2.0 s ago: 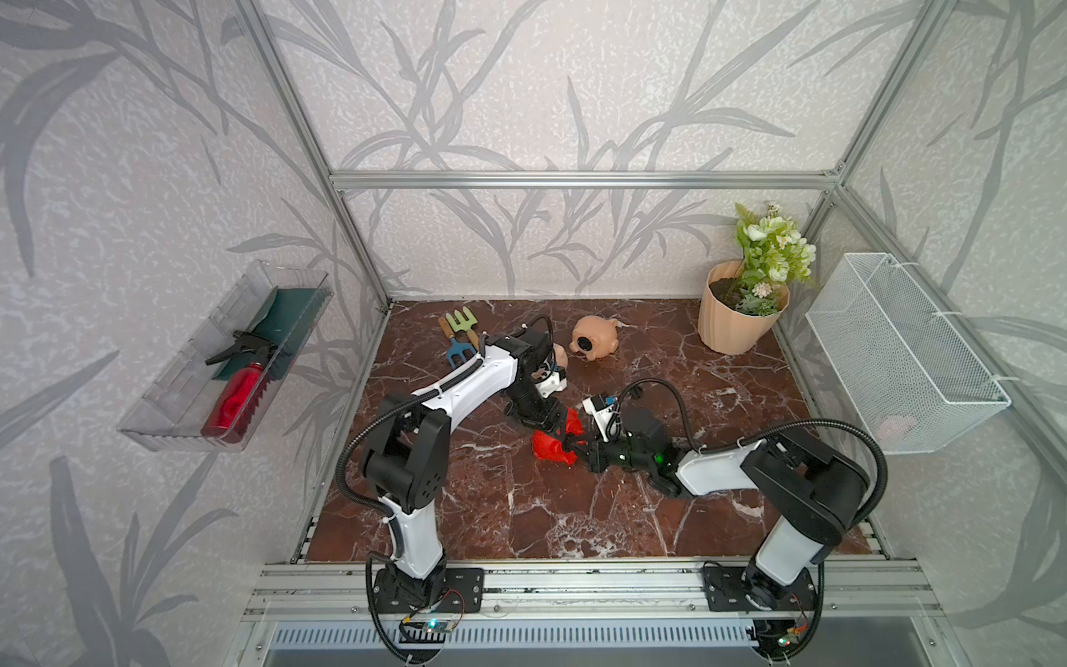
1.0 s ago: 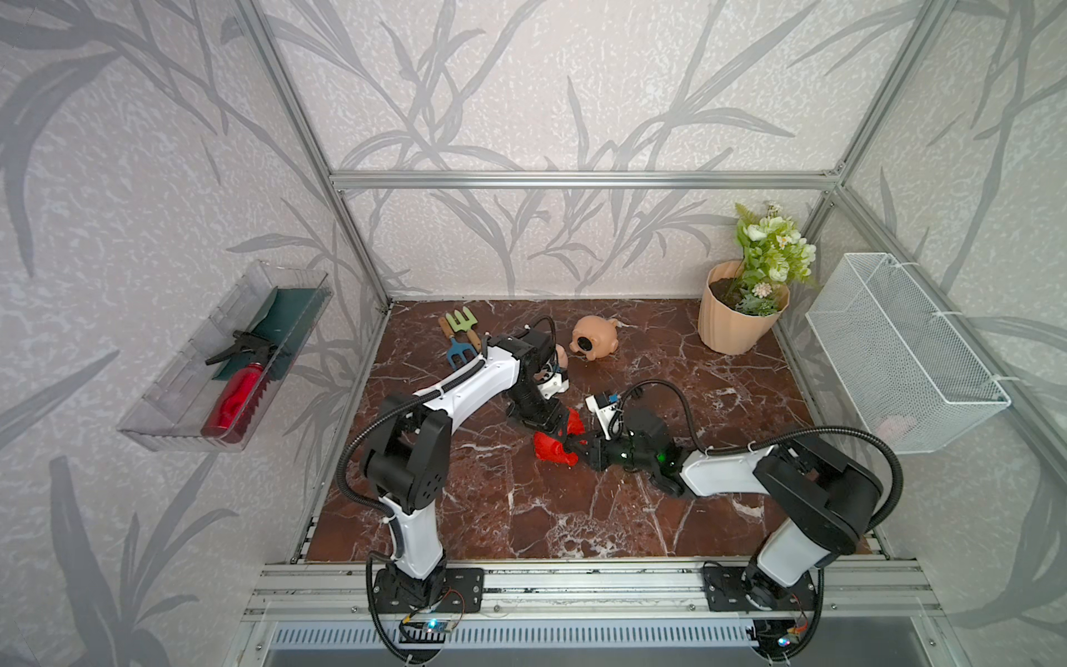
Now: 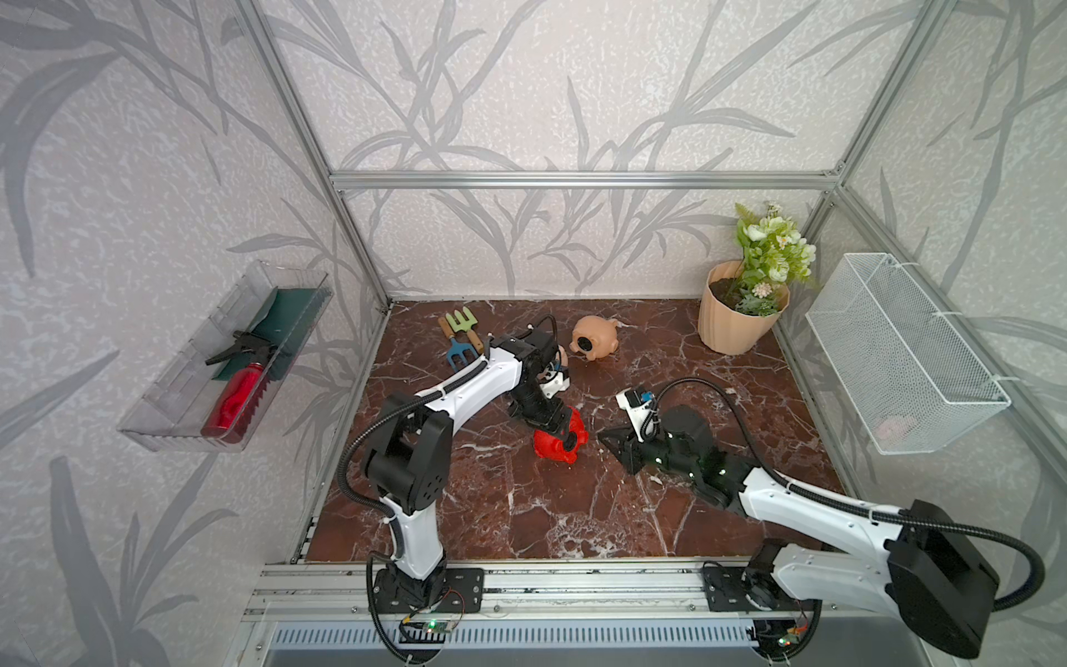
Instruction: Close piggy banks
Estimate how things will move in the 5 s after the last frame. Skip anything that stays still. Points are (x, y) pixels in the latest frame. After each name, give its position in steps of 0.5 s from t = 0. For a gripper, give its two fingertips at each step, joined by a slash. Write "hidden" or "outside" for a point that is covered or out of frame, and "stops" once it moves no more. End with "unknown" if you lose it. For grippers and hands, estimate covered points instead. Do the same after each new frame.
black round plug: (570, 440) (561, 436) (551, 431) (549, 432) hidden hidden hidden hidden hidden hidden hidden
left gripper: (549, 434)/(570, 427) (541, 432)/(562, 423) (532, 429)/(552, 419) (535, 428)/(555, 418) (551, 432)/(572, 423) (561, 442)/(583, 431) (550, 443)/(572, 433) (533, 436)/(553, 424) (531, 411)/(550, 402) (537, 365)/(557, 364) (544, 355)/(564, 356)
right gripper: (598, 434)/(598, 440) (605, 433)/(605, 441) (610, 433)/(610, 442) (618, 431)/(618, 439) (630, 429)/(631, 437) (640, 429)/(641, 438) (641, 431)/(642, 439) (640, 432)/(641, 440) (641, 431)/(643, 439) (647, 428)/(649, 436) (650, 427)/(652, 435)

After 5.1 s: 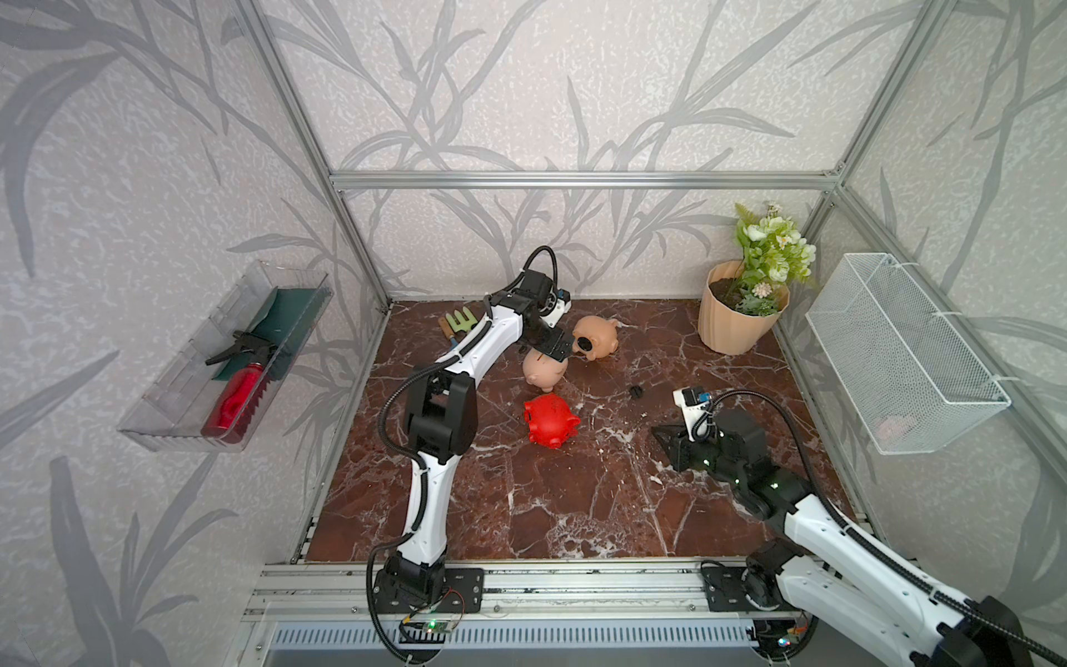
red piggy bank: (550, 420) (550, 420) (550, 420) (550, 420) (550, 420) (550, 420) (550, 421) (550, 422) (546, 423) (532, 415) (520, 407)
pale pink piggy bank: (545, 365) (545, 365) (545, 365) (551, 369) (559, 373) (586, 395) (601, 417) (615, 439) (605, 454) (591, 451) (576, 446)
left gripper: (545, 355)/(565, 355) (547, 357)/(567, 355) (549, 359)/(568, 357) (555, 362)/(575, 361) (562, 366)/(582, 367) (586, 384)/(606, 385) (597, 403)/(615, 400) (609, 422)/(625, 415) (602, 438)/(617, 431) (587, 435)/(602, 428) (574, 429)/(590, 423)

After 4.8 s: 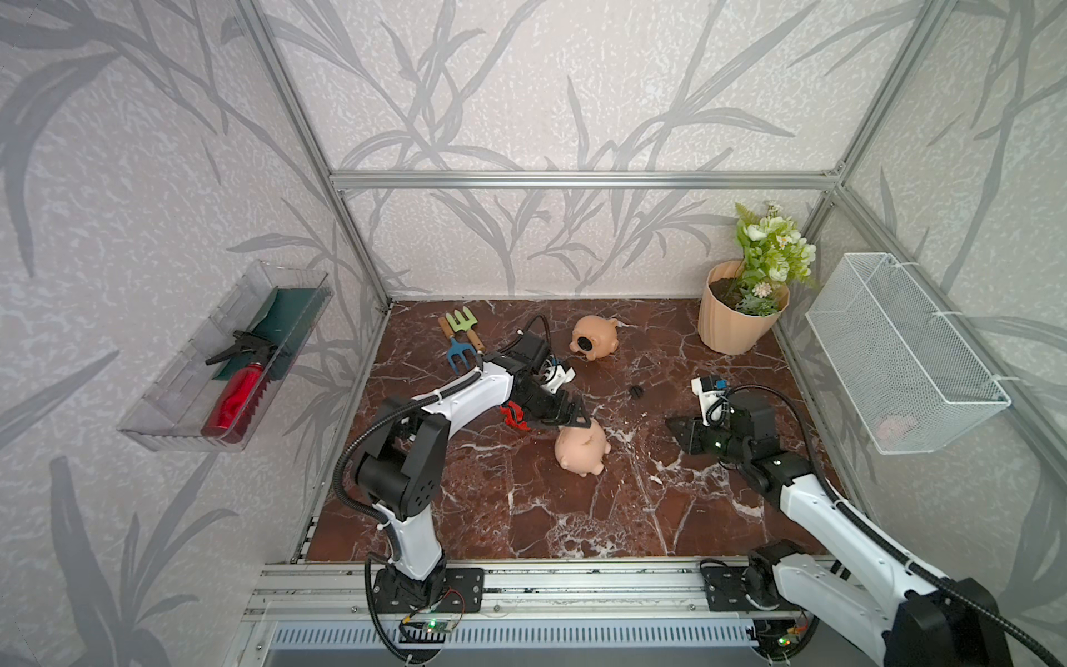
black round plug: (635, 392) (635, 392) (635, 392) (635, 392) (635, 392) (635, 392) (635, 392) (637, 394) (645, 403) (634, 434) (615, 465)
left gripper: (577, 429)/(592, 422) (570, 430)/(587, 425) (564, 426)/(582, 422) (559, 413)/(576, 407) (553, 416)/(570, 408) (552, 417)/(568, 409) (552, 417)/(568, 409) (552, 417)/(569, 409) (553, 419)/(571, 411) (556, 432)/(574, 422) (562, 451)/(579, 439)
right gripper: (665, 419)/(667, 427) (659, 407)/(662, 414) (644, 394)/(648, 402) (627, 389)/(634, 394) (628, 392)/(638, 394) (627, 392)/(637, 394) (628, 392)/(638, 394) (631, 393)/(640, 396) (644, 400)/(646, 407) (637, 431)/(634, 439) (618, 462)/(615, 470)

